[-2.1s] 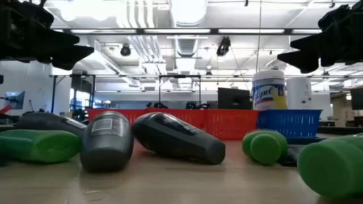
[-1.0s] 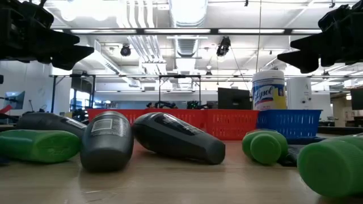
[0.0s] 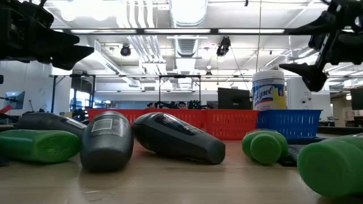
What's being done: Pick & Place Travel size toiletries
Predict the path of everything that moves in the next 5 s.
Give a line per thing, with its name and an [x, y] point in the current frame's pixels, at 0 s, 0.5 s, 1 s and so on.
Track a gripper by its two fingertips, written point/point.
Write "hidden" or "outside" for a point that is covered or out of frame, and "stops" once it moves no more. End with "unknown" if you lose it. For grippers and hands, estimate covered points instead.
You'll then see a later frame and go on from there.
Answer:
dark gray toiletry bottle: hidden hidden hidden hidden hidden hidden hidden hidden hidden [276, 66] [272, 96]
robot's right gripper: [286, 36]/[280, 66] [281, 39]/[279, 69] [283, 24]/[277, 54] [284, 34]/[296, 70] outside outside outside outside outside [263, 76]/[277, 82] [258, 109]/[273, 113]

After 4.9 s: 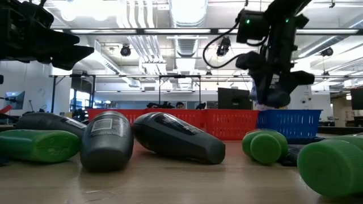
robot's left gripper: [92, 55]/[79, 46] [92, 55]/[79, 46] [92, 55]/[79, 46] [92, 54]/[79, 45] [94, 34]/[84, 6] [96, 44]/[91, 19] [96, 66]/[97, 44] [96, 78]/[105, 58] [87, 82]/[80, 59] [69, 112]/[34, 104] [73, 119]/[44, 118]
robot's right gripper: [261, 106]/[275, 109] [254, 97]/[274, 104] [256, 62]/[273, 82] [253, 62]/[270, 79] [250, 61]/[265, 77] [251, 62]/[263, 76] [245, 63]/[259, 78] [246, 63]/[258, 78] [250, 66]/[261, 80] [255, 72]/[267, 86] [258, 74]/[270, 89]

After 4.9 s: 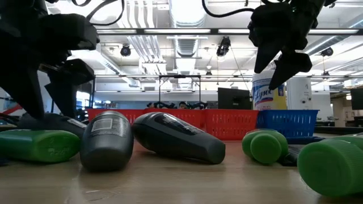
dark gray toiletry bottle: [56, 127] [57, 128] [58, 128] [61, 121] [92, 72] [135, 46] [176, 58] [185, 53] [194, 48] [205, 46] [226, 55]
robot's left gripper: [72, 117]/[43, 116] [74, 137]/[44, 140] [72, 143]/[46, 149] [64, 139]/[45, 141] [96, 73]/[92, 71] [135, 54]/[134, 54] [173, 63]/[172, 66] [186, 53]/[187, 54] [197, 51]/[199, 52] stops
robot's right gripper: [257, 74]/[270, 89] [259, 76]/[270, 89] [259, 76]/[270, 89] [256, 69]/[266, 86] [236, 58]/[247, 77] [205, 30]/[216, 57] [203, 30]/[215, 57] [202, 31]/[214, 57] [202, 30]/[212, 54] [203, 34]/[211, 50] [205, 38]/[209, 46]

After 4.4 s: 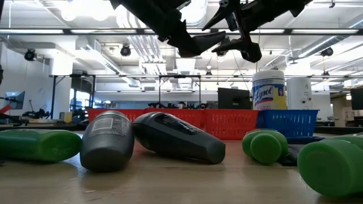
dark gray toiletry bottle: [201, 44] [222, 53] [244, 63] [265, 72] [276, 99] hidden hidden hidden hidden hidden hidden
robot's left gripper: [197, 51]/[199, 52] [197, 51]/[199, 52] [190, 59]/[191, 61] [169, 68]/[169, 70] [169, 68]/[169, 71] [165, 79]/[165, 82] [167, 77]/[162, 81] [146, 76]/[130, 75] [102, 102]/[57, 107] [130, 94]/[90, 102] [135, 121]/[91, 134]
robot's right gripper: [203, 33]/[211, 51] [205, 37]/[209, 47] [217, 57]/[222, 63] [270, 62]/[276, 65] [279, 88]/[287, 89] [280, 91]/[297, 94] [272, 80]/[299, 90] [277, 74]/[302, 87] [287, 68]/[305, 82] [278, 62]/[298, 80] [277, 61]/[298, 80]

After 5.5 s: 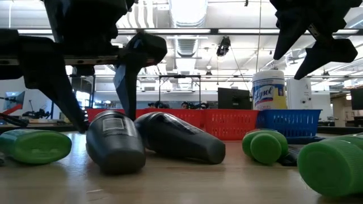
dark gray toiletry bottle: [115, 142] [115, 142] [114, 142] [114, 142] [118, 142] [127, 140] [128, 138] [119, 138] [125, 136] [127, 136] [134, 105]
green toiletry bottle: [34, 147] [34, 147] [34, 147] [34, 147] [34, 147] [34, 147] [31, 147] [25, 148] stops
robot's left gripper: [135, 119]/[90, 130] [130, 103]/[94, 108] [112, 100]/[98, 90] [102, 90]/[124, 65] [92, 125]/[134, 114] [99, 142]/[149, 136] [85, 157]/[131, 156] [99, 148]/[143, 146] [108, 142]/[147, 140] [113, 151]/[152, 151] [118, 131]/[145, 133]
robot's right gripper: [277, 61]/[295, 78] [277, 60]/[295, 78] [275, 60]/[297, 80] [286, 61]/[300, 79] [306, 71]/[309, 84] [303, 69]/[309, 84] [303, 69]/[308, 83] [304, 69]/[308, 83] [305, 70]/[306, 83] [304, 70]/[306, 83] [307, 58]/[308, 76]

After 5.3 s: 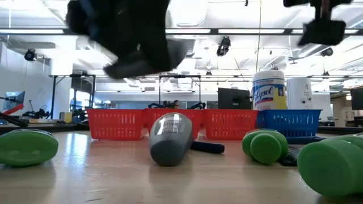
dark gray toiletry bottle: [147, 57] [213, 27] [236, 16] [250, 11] [250, 16] [249, 18] [254, 26] [268, 46] [286, 65] [285, 77] [279, 87]
robot's left gripper: [148, 73]/[167, 69] [209, 43]/[227, 35] [237, 31]/[255, 21] [244, 25]/[264, 12] [243, 31]/[262, 20] [243, 33]/[261, 23] [240, 34]/[263, 21] [188, 42]/[211, 31] [153, 61]/[172, 50] [123, 65]/[131, 46] [109, 75]/[116, 56]
robot's right gripper: [299, 4]/[299, 43] outside/[280, 29] outside/[267, 26] outside/[265, 36] outside/[261, 31] outside/[257, 27] [252, 3]/[259, 30] [270, 36]/[278, 49] [284, 64]/[296, 70] [269, 78]/[283, 84] [263, 83]/[277, 87]

